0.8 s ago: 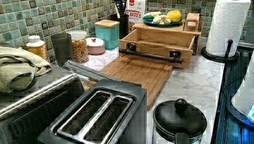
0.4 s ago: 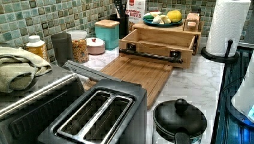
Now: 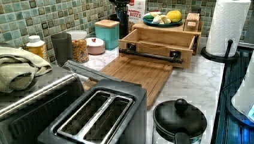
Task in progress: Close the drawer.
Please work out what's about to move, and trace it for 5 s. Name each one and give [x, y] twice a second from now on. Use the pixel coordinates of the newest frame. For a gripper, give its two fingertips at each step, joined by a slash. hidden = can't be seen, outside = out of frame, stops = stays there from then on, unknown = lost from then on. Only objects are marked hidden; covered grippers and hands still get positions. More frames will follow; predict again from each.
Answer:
wooden drawer with black handle: [160, 45] [160, 45] [160, 45] [160, 45] [160, 45] [161, 44] [163, 41] [166, 37] [168, 35] stops
black robot gripper: [123, 29]/[125, 28] [123, 37]/[125, 36] [123, 45]/[126, 44] [129, 53]/[132, 52] [135, 61]/[138, 60] [142, 62]/[144, 61] [147, 56]/[150, 56] [152, 50]/[154, 50] [155, 46]/[158, 46] stops

